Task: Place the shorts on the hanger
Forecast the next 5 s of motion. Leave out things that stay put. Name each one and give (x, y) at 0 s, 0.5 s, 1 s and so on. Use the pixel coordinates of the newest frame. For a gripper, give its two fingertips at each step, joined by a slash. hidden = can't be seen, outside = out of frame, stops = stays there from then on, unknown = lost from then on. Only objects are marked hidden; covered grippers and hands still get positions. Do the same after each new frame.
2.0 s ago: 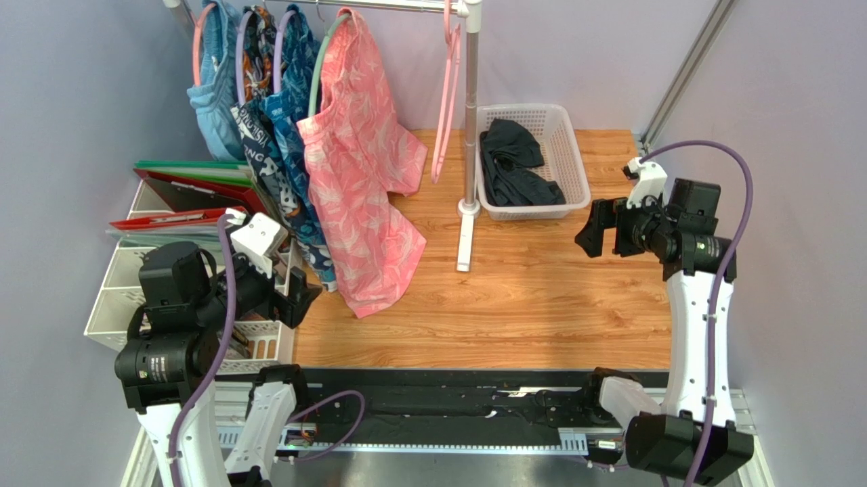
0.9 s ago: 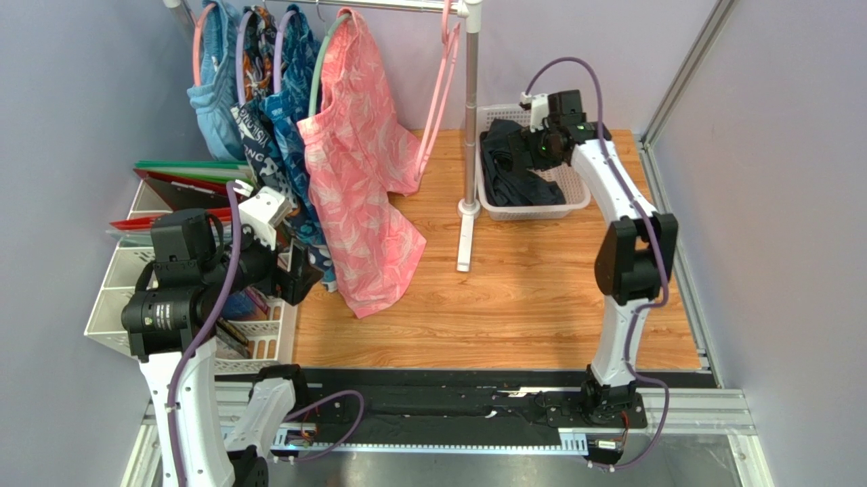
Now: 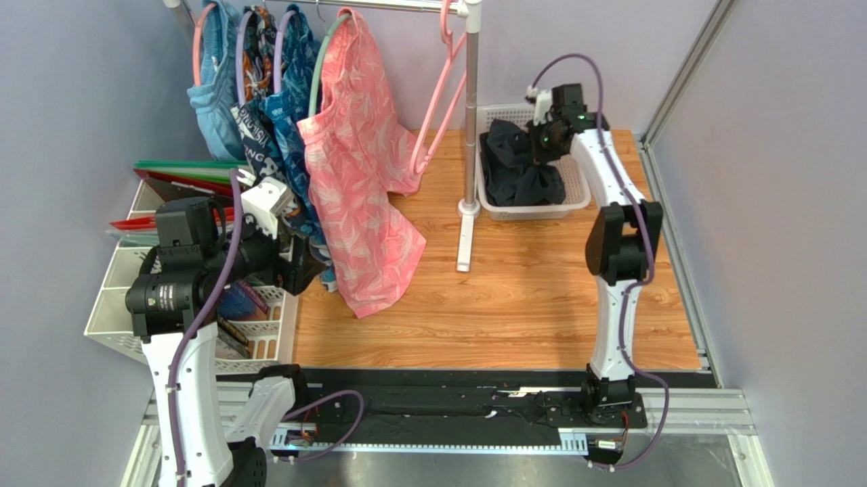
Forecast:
dark navy shorts: (519, 166) (558, 132) (540, 254) (502, 292) (493, 300) (493, 300) (482, 320) (473, 322) (470, 322) (472, 317) (478, 287)
robot's left gripper: (289, 242)/(324, 263) (288, 206)/(322, 234) (301, 189)/(329, 232) (352, 243)/(363, 286) (420, 307)/(423, 333) (438, 297)/(443, 321) (426, 310)/(425, 329) (393, 286)/(398, 309) (394, 288)/(403, 309) (402, 296)/(403, 296) (394, 266)/(394, 266)
robot's right gripper: (534, 161)/(535, 161) (584, 92)/(586, 91) (561, 223)/(562, 223) (475, 236)/(506, 258) (515, 240)/(544, 237) (511, 265)/(521, 263) (496, 312)/(502, 311) (500, 285)/(523, 280) (508, 273)/(534, 272) (514, 268)/(514, 268) (543, 223)/(544, 222)

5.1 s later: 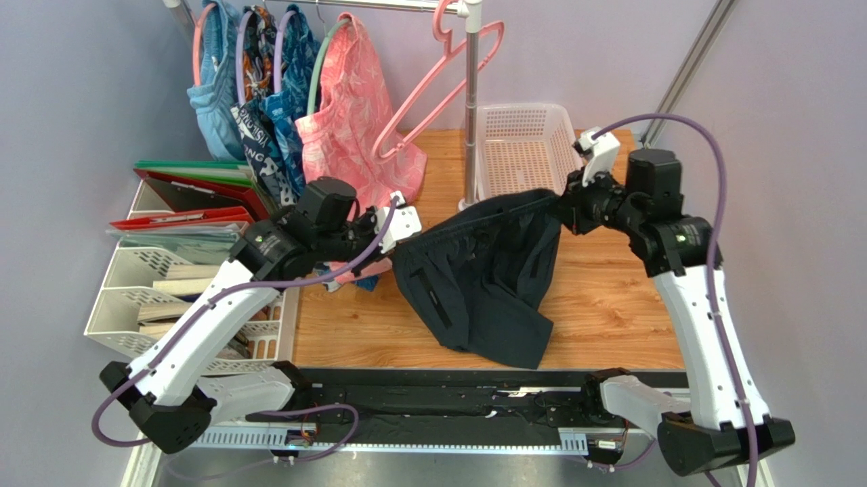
dark navy shorts: (480, 276) (491, 275) (508, 300) (508, 302) (509, 299) (487, 227) (467, 264) (463, 292) (464, 301) stops
robot's left gripper: (391, 253)/(391, 253) (370, 280)/(375, 322) (436, 300)/(438, 335) (460, 320)/(460, 354) (456, 299)/(456, 299) (385, 199)/(385, 199) (388, 233)/(388, 233) (397, 307)/(397, 307) (395, 306)/(394, 338) (367, 139)/(401, 180) (404, 127)/(435, 149)
robot's right gripper: (552, 208)/(552, 208) (556, 236)/(556, 235) (563, 291)/(563, 290) (565, 286)/(565, 286) (567, 259)/(568, 258) (582, 148)/(583, 148) (544, 214)/(545, 214) (514, 302)/(514, 301) (523, 330)/(534, 290) (519, 278)/(546, 240) (517, 265)/(548, 231)

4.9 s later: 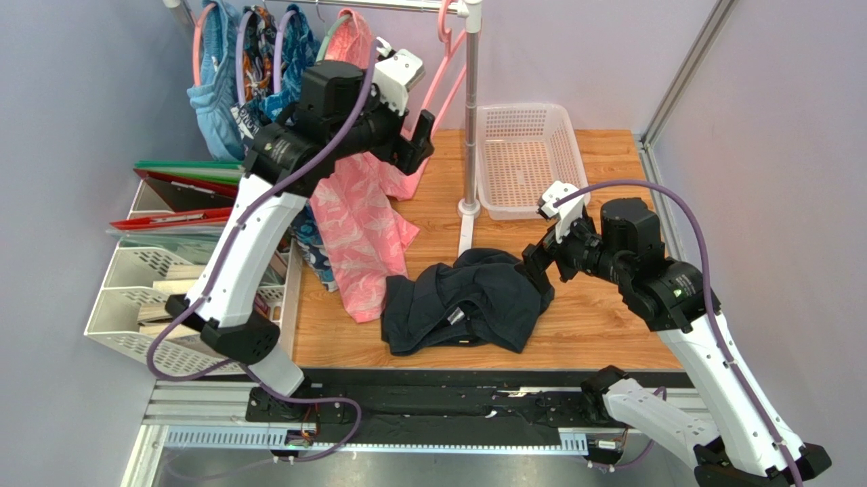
pink plastic hanger: (439, 82) (447, 74) (418, 69) (402, 119) (397, 154) (390, 174) (404, 179) (454, 216) (496, 301) (498, 322) (489, 320)
robot's left gripper: (397, 122)/(432, 148) (421, 136)/(421, 136) (388, 124)/(388, 124) (359, 171)/(359, 171) (349, 215)/(349, 215) (350, 225)/(350, 225) (337, 221)/(367, 253) (347, 263)/(358, 319) (373, 239)/(381, 293) (418, 281)/(415, 323) (420, 325)/(420, 325)
robot's right gripper: (517, 266)/(547, 232) (518, 263)/(549, 230) (515, 255)/(548, 224) (496, 201)/(533, 180) (406, 172)/(442, 143) (377, 145)/(417, 128) (406, 135)/(407, 135) (465, 155)/(466, 154) (477, 265)/(477, 264) (477, 303)/(477, 302) (476, 330)/(469, 293)

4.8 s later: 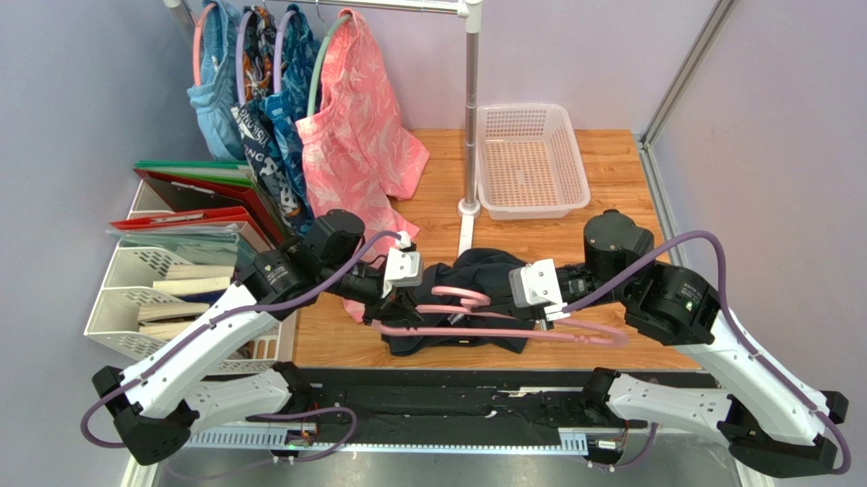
pink plastic hanger: (492, 321) (484, 318) (481, 316) (487, 334) (503, 334) (517, 322) (522, 319) (514, 319) (492, 315) (485, 311) (484, 310)
robot's left gripper: (423, 318)/(423, 319) (416, 323)/(416, 323) (411, 308)/(411, 337) (392, 339)/(386, 365) (404, 333)/(395, 360) (399, 343)/(398, 346) (401, 339)/(401, 340) (407, 332)/(407, 332) (428, 310)/(428, 310) (406, 286)/(406, 317) (389, 300)/(386, 331)
robot's right gripper: (471, 307)/(471, 306) (474, 331)/(469, 292) (476, 311)/(475, 310) (516, 341)/(516, 340) (521, 335)/(521, 334) (522, 325)/(522, 324) (527, 326)/(527, 325) (517, 323)/(517, 322) (495, 314)/(495, 313) (480, 314)/(480, 313) (476, 311)/(476, 310)

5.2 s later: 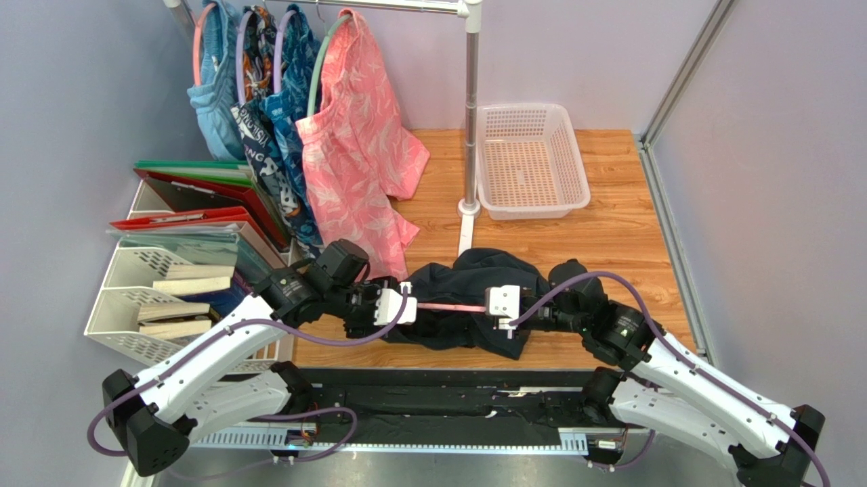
dark navy shorts: (466, 304) (466, 304) (465, 306) (463, 306) (458, 301) (454, 298) (451, 296) (445, 293) stops
pink plastic hanger: (484, 310) (484, 310) (483, 310) (483, 297) (483, 259) (479, 237) (474, 238) (465, 243) (458, 251) (471, 253) (468, 252)
robot's left gripper: (387, 305)/(384, 332) (401, 303)/(401, 306) (409, 299)/(406, 320) (413, 305)/(413, 305) (412, 285)/(412, 285) (412, 274)/(412, 274) (407, 272)/(407, 272) (397, 283)/(397, 283) (387, 281)/(387, 281) (401, 276)/(401, 276) (397, 271)/(397, 271)
robot's right gripper: (477, 311)/(477, 310) (477, 312)/(477, 311) (473, 312)/(473, 310) (472, 315)/(476, 288) (509, 336)/(512, 306) (493, 339)/(497, 307) (508, 310)/(511, 298) (554, 250)/(554, 250) (560, 243)/(560, 243) (564, 234)/(564, 234) (545, 253)/(572, 229)

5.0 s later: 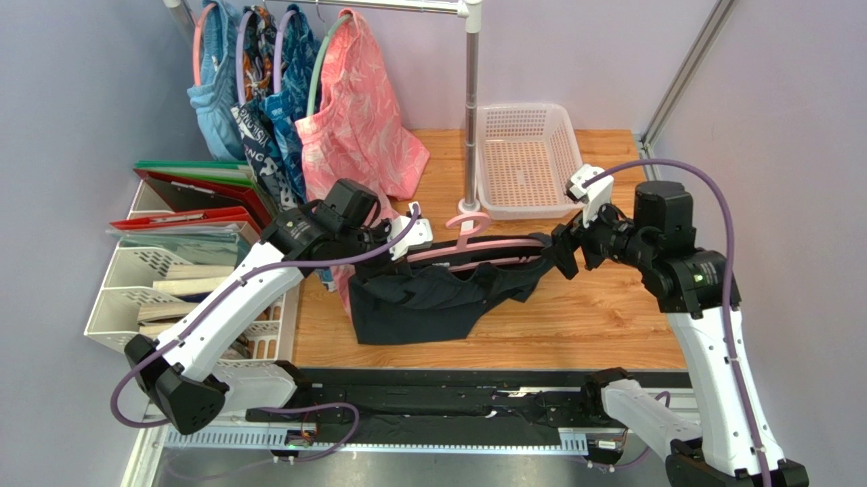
dark navy shorts: (442, 291) (455, 292) (455, 292) (477, 285) (480, 288) (483, 295) (492, 297) (501, 294) (497, 287) stops
pink plastic hanger: (467, 252) (471, 260) (473, 262) (488, 256) (485, 256) (485, 263) (492, 261) (493, 245) (487, 233) (479, 225) (475, 226)
robot's left gripper: (396, 272)/(396, 272) (401, 271)/(401, 271) (400, 270)/(400, 274) (377, 261)/(380, 295) (439, 268)/(430, 295) (429, 271)/(429, 271) (397, 245)/(397, 245) (401, 219)/(400, 259) (457, 219)/(457, 246) (512, 277)/(505, 315) (542, 299)/(535, 328)
robot's right gripper: (543, 252)/(570, 226) (490, 269)/(496, 232) (465, 256)/(465, 255) (483, 243)/(484, 242) (480, 243)/(480, 241) (483, 253)/(483, 252) (491, 262)/(492, 260) (500, 247)/(501, 245) (494, 238)/(495, 237) (482, 227)/(483, 226) (474, 227)/(475, 226)

